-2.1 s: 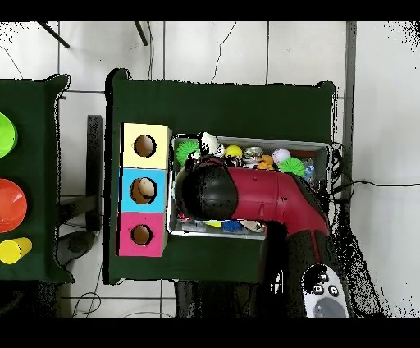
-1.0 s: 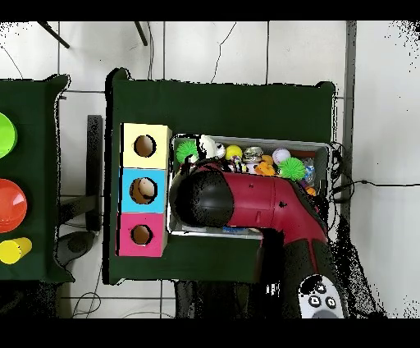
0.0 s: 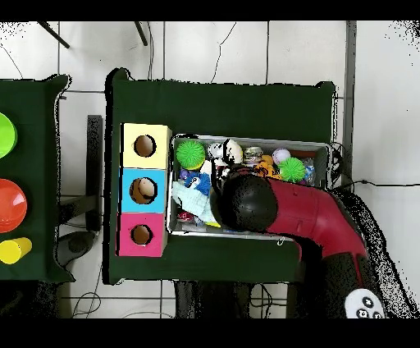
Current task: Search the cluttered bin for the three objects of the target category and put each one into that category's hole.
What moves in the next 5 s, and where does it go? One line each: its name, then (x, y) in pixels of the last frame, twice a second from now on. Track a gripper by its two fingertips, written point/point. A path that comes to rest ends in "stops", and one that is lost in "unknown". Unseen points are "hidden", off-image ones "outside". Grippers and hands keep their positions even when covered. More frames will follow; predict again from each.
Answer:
cream cloth: (225, 171) (239, 171) (246, 171) (246, 172) (241, 176) (234, 183) (227, 186) (212, 188) (203, 189) stops
gripper: (242, 169)/(242, 169) (258, 171)/(258, 171) (261, 172)/(261, 172) (262, 171)/(262, 171) (256, 177)/(256, 177) (249, 184)/(249, 184) (241, 191)/(241, 191) (228, 192)/(228, 192) (218, 194)/(218, 194) stops

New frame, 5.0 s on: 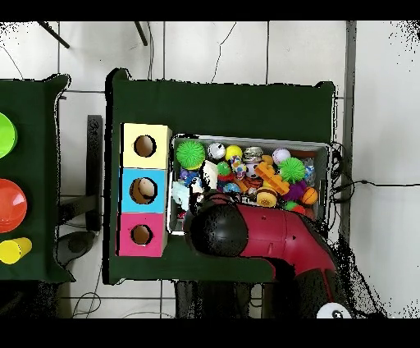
gripper: (217, 193)/(217, 193) (210, 194)/(226, 193) (210, 194)/(226, 193) (215, 194)/(230, 193) (240, 189)/(255, 190) (265, 185)/(280, 186) (269, 182)/(284, 183) (271, 172)/(286, 174) (283, 159)/(297, 160) (297, 153)/(311, 154) (300, 148)/(314, 150)

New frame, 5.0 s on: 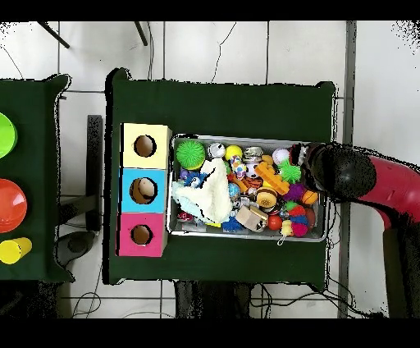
gripper: (298, 147)/(313, 148) (294, 145)/(309, 146) (293, 145)/(307, 145) (293, 145)/(307, 145) (293, 145)/(307, 145) (290, 146)/(304, 147) (279, 156)/(292, 156) (273, 160)/(285, 160) (278, 153)/(291, 153) (292, 144)/(305, 145) (300, 137)/(313, 137)

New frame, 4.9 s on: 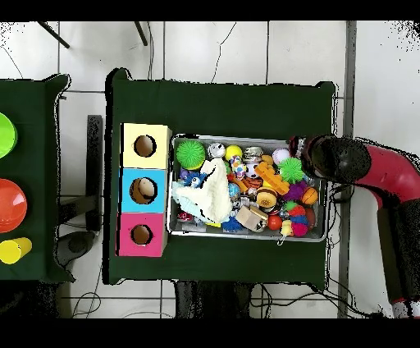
gripper: (296, 141)/(309, 141) (300, 137)/(313, 138) (290, 139)/(303, 140) (286, 138)/(299, 138) (287, 136)/(300, 136) (291, 133)/(305, 133) (294, 132)/(307, 132) (292, 139)/(306, 139) (291, 146)/(304, 146) (292, 149)/(305, 149) (291, 152)/(304, 151)

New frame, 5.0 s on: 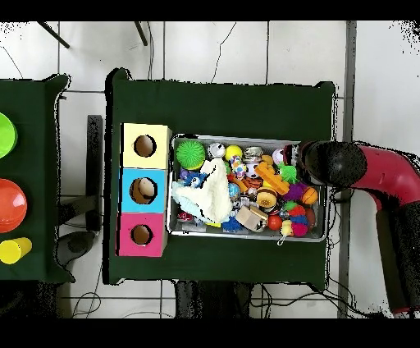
gripper: (291, 151)/(304, 151) (287, 155)/(299, 155) (277, 162)/(289, 162) (276, 165)/(288, 165) (282, 162)/(293, 162) (282, 161)/(293, 161) (289, 163)/(292, 163) (294, 163)/(294, 163) (295, 162)/(295, 162) (293, 163)/(293, 163) (292, 166)/(292, 166)

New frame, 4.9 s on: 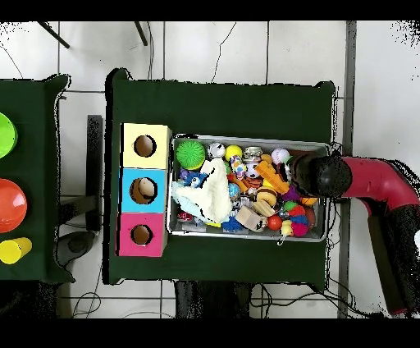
gripper: (292, 165)/(292, 165) (293, 170)/(293, 170) (297, 168)/(297, 168) (297, 168)/(297, 168) (290, 171)/(290, 171) (287, 169)/(287, 169) (289, 165)/(289, 165) (294, 163)/(294, 163) (295, 164)/(303, 162) stops

